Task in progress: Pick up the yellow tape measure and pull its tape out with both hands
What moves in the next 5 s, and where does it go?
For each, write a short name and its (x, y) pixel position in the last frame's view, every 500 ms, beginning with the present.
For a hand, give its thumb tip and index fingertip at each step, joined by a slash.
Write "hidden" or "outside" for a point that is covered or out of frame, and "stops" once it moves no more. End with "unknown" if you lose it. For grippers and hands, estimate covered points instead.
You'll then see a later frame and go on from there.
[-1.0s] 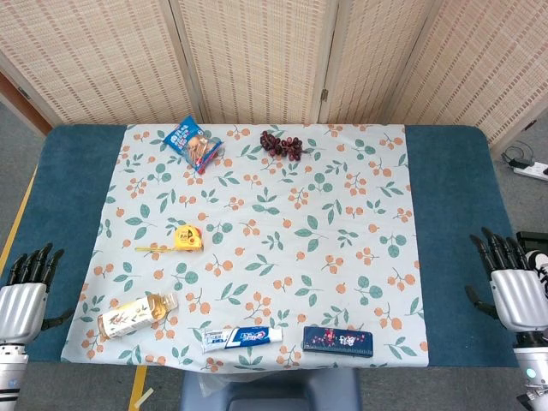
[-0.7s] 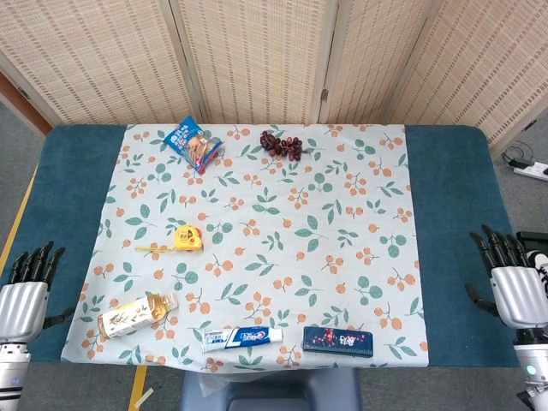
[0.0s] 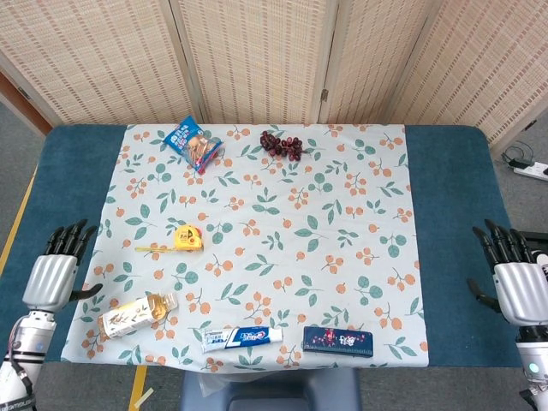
yellow tape measure: (188, 238) (188, 238) (188, 238) (189, 238) (189, 238) (189, 238) (196, 235) (216, 229) (246, 222) (266, 223) (272, 225)
left robot hand: (102, 285)/(97, 226) (149, 266)/(156, 212) (171, 258)/(181, 207) (182, 252)/(190, 203) (183, 249)/(190, 207) (185, 250)/(194, 219) (196, 248)/(200, 221) (218, 243)/(219, 215) (249, 237)/(249, 206) (269, 240)/(269, 208) (276, 241)/(275, 209)
right robot hand: (468, 279)/(474, 228) (471, 278)/(476, 226) (473, 279)/(478, 227) (475, 280)/(482, 228) (479, 282)/(486, 230) (481, 285)/(489, 233) (467, 281)/(473, 229) (413, 269)/(413, 218) (332, 255)/(325, 204) (295, 247)/(286, 197) (287, 245)/(278, 195)

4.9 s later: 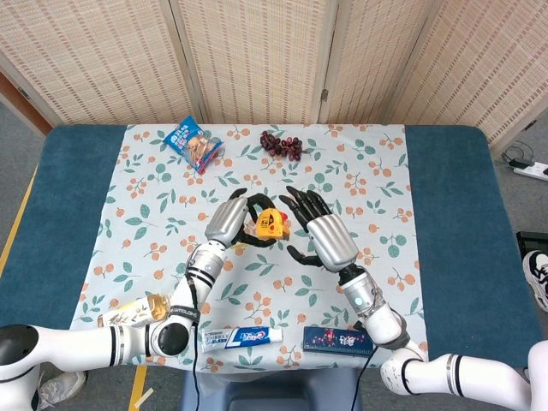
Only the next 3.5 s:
yellow tape measure: (271, 224) (273, 225) (272, 224) (269, 222) (266, 218) (266, 215) (260, 214) (251, 213)
left robot hand: (276, 241)/(275, 209) (277, 241)/(277, 209) (277, 241)/(275, 208) (274, 238)/(271, 206) (271, 234)/(269, 202) (271, 231)/(268, 200) (265, 229)/(262, 199) (256, 229)/(253, 199)
right robot hand: (289, 247)/(279, 196) (284, 242)/(276, 192) (283, 239)/(277, 188) (285, 229)/(282, 182) (291, 221)/(288, 209) (291, 224)/(289, 215) (296, 224)/(295, 219) (303, 223)/(302, 218)

